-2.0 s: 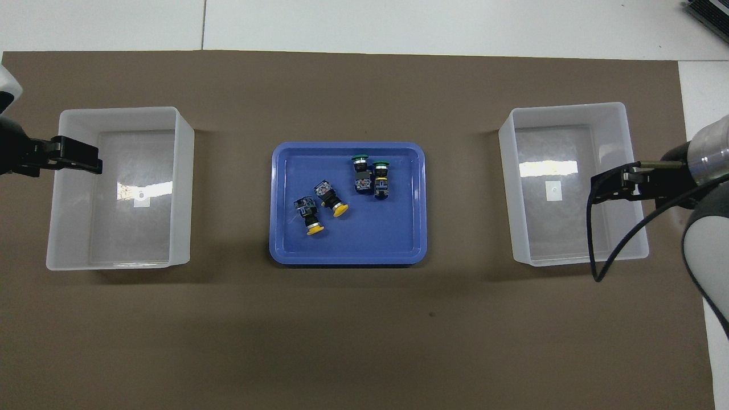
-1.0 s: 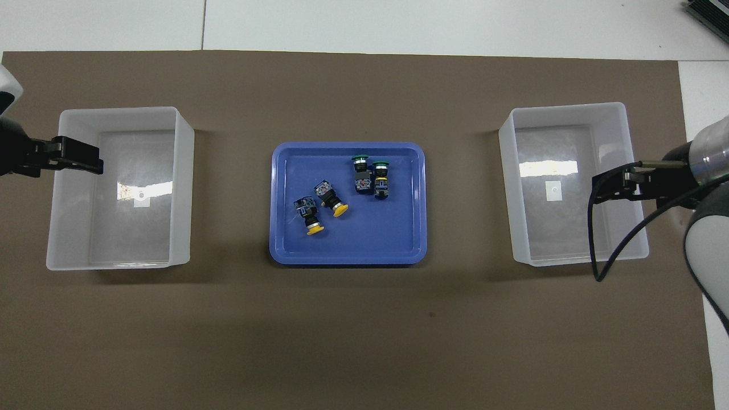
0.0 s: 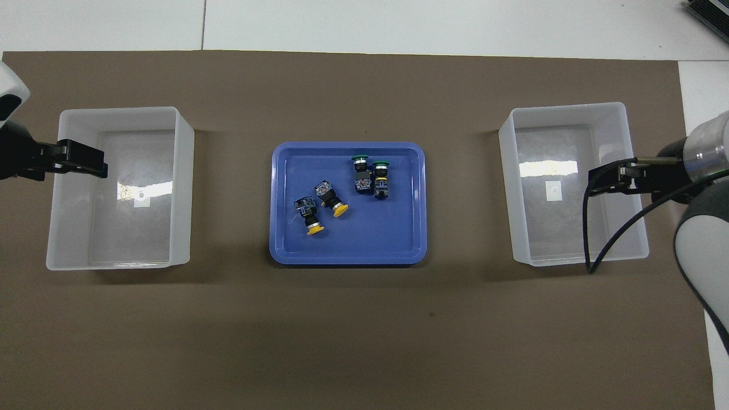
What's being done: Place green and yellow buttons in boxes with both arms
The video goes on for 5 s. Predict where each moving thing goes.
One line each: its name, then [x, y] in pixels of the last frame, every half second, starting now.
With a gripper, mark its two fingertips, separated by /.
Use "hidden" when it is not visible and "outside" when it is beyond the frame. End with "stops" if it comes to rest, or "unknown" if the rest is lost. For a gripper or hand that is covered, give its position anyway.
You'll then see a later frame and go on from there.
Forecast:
green push button: [380, 180] [380, 180] [380, 180] [380, 180] [380, 180] [380, 180] [380, 180] [380, 180] [380, 180] [382, 180] [395, 173]
robot's left gripper: [99, 170]/[39, 173] [99, 170]/[39, 173] [99, 170]/[39, 173] [102, 170]/[43, 173] [110, 176]/[51, 178] [172, 184]/[117, 191] [234, 205]/[184, 215] [277, 207]/[234, 224] [285, 201]/[250, 220] [313, 211]/[284, 227] [317, 205]/[293, 220]
robot's right gripper: [649, 193]/[590, 188] [620, 185]/[563, 179] [561, 178]/[508, 171] [491, 178]/[443, 169] [451, 180]/[406, 173] [431, 181]/[388, 176] [412, 188]/[375, 184] [402, 184]/[372, 181] [400, 184]/[372, 183] [397, 188]/[376, 187] [390, 190]/[377, 188]

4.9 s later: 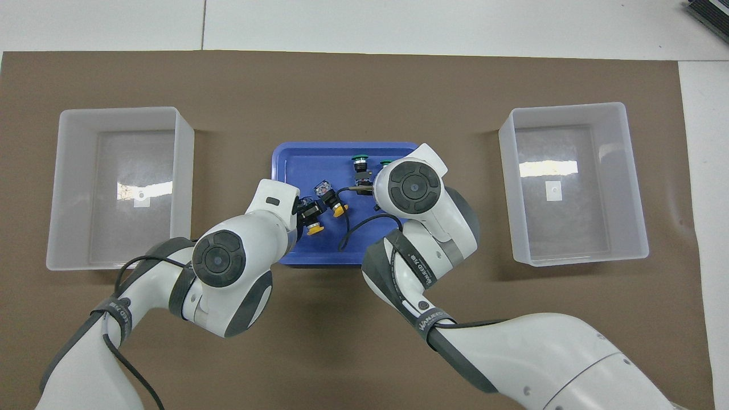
yellow push button: [309, 215] [309, 215] [311, 210] [300, 200] [234, 186] [177, 176] [158, 177] [148, 181] [151, 187] [145, 190] hidden
green push button: [385, 179] [420, 160] [509, 145] [544, 150] [562, 161] [563, 166] hidden hidden [564, 169] stops
robot's left gripper: [315, 206]/[290, 221] [317, 206]/[300, 217] [315, 201]/[303, 208] [291, 185]/[278, 193] [241, 178]/[226, 184] [178, 169]/[162, 174] [150, 167]/[134, 170] [153, 175]/[138, 178] [159, 182]/[145, 184] [168, 178]/[130, 184] [190, 168]/[151, 180]
robot's right gripper: [392, 190]/[378, 189] [423, 173]/[409, 170] [512, 163]/[496, 159] [564, 167]/[549, 167] [573, 172]/[559, 173] [580, 175]/[557, 176] [599, 156]/[554, 159] [532, 165]/[486, 160] [441, 183]/[397, 178] [412, 176]/[371, 173] [389, 182]/[350, 183]

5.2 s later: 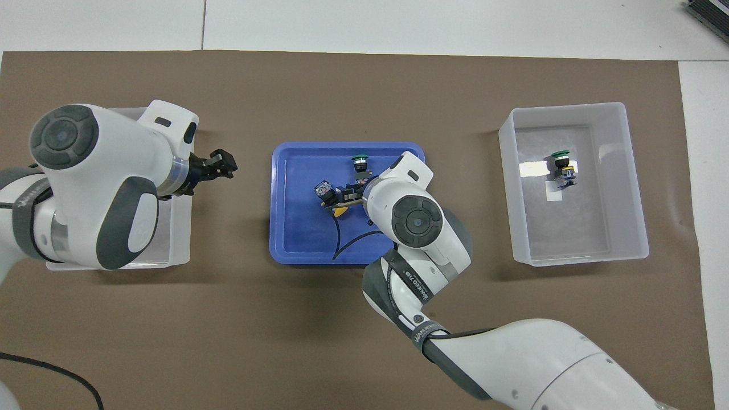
yellow push button: [331, 199] [331, 199] [331, 199] [331, 199] [331, 199] [331, 199] [325, 195] [293, 185] [224, 176] [144, 164] [103, 170]
green push button: [361, 173] [366, 171] [412, 142] [472, 137] [529, 146] [546, 165] [549, 174] [543, 180] stops
robot's left gripper: [224, 171]/[188, 187] [265, 177]/[235, 198] [288, 176]/[267, 197] [320, 192]/[301, 211] [334, 193]/[317, 211] [335, 191]/[322, 206] [333, 191]/[320, 205] [300, 177]/[284, 192] [234, 173]/[215, 184] [148, 155]/[126, 163] [111, 168]/[89, 172]
robot's right gripper: [386, 183]/[348, 187] [375, 182]/[358, 185] [420, 158]/[402, 158] [505, 155]/[484, 154] [551, 166]/[531, 168] [557, 180]/[539, 183] [559, 185]/[542, 187] [570, 183]/[539, 187] [596, 177]/[555, 180] [623, 189]/[572, 187] [666, 185]/[607, 183]

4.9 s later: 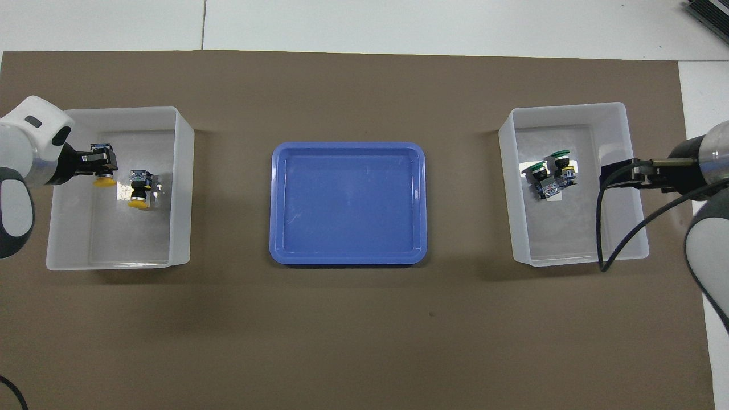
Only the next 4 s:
yellow push button: [102, 165] [106, 181] [114, 188] stops
robot's left gripper: [110, 164]/[87, 168] [112, 180]/[91, 182] [117, 184]/[85, 186] [114, 173]/[72, 174] [103, 181]/[51, 182] [81, 211]/[14, 212] [84, 212]/[16, 211] [94, 210]/[29, 208] [98, 211]/[34, 210]
robot's right gripper: [660, 185]/[602, 182] [661, 192]/[603, 189] [656, 201]/[599, 199] [657, 200]/[600, 199] [658, 193]/[600, 189] stops

